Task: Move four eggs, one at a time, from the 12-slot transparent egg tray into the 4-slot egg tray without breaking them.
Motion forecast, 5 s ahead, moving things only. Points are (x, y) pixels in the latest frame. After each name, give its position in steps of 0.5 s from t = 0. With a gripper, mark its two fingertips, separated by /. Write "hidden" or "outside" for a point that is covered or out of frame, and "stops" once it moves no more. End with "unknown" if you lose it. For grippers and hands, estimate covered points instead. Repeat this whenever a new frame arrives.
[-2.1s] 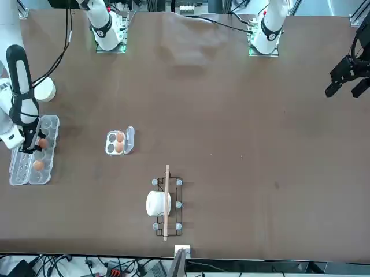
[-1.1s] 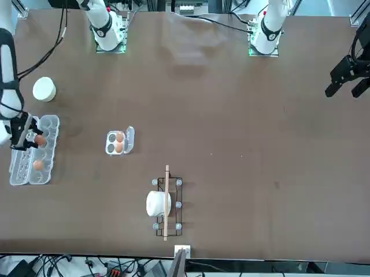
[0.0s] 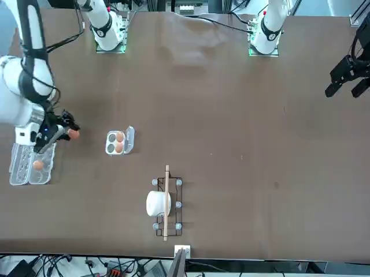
brown egg: (73, 133) (95, 139) (103, 139) (106, 139) (109, 138) (111, 137) stops
left gripper: (79, 129)/(69, 138) (101, 136)/(90, 143) (109, 136)/(98, 142) (112, 135)/(101, 142) (114, 135)/(104, 141) (115, 134)/(106, 140) (116, 133)/(105, 141) (115, 132)/(104, 141) (96, 134)/(83, 145) (70, 137)/(55, 149) (53, 136)/(42, 152)

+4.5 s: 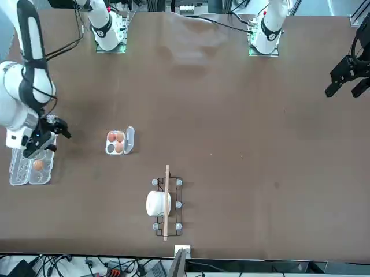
left gripper: (70, 137)/(55, 149) (53, 136)/(42, 152) (42, 138)/(33, 157) (37, 145)/(31, 165) (37, 152)/(31, 171) (40, 155)/(34, 174) (40, 154)/(35, 173) (42, 155)/(37, 173) (43, 156)/(38, 173) (43, 156)/(38, 172) (42, 159)/(38, 171)

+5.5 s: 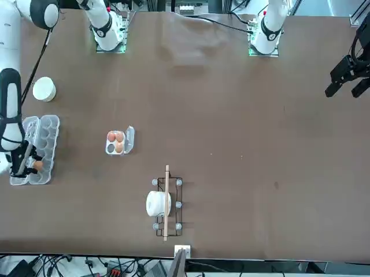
brown egg: (38, 165) (34, 159) (42, 150) (62, 146) (79, 149) (97, 152) (101, 151) (104, 150) (104, 149) (106, 146) (107, 146)
left gripper: (42, 159)/(37, 171) (39, 152)/(32, 165) (47, 144)/(39, 157) (68, 141)/(59, 153) (86, 146)/(75, 155) (103, 149)/(92, 156) (107, 148)/(96, 155) (109, 147)/(99, 154) (110, 146)/(100, 152) (111, 143)/(101, 149) (112, 143)/(102, 149)

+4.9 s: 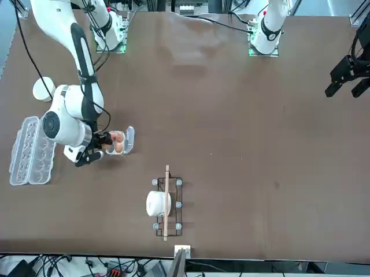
left gripper: (112, 143)/(101, 149) (113, 143)/(103, 150) (114, 143)/(104, 151) (114, 144)/(102, 154) (97, 149)/(81, 157) (80, 148)/(60, 154) (70, 138)/(48, 140) (58, 127)/(35, 126) (46, 118)/(22, 116) (41, 109)/(17, 107) (39, 100)/(14, 98)

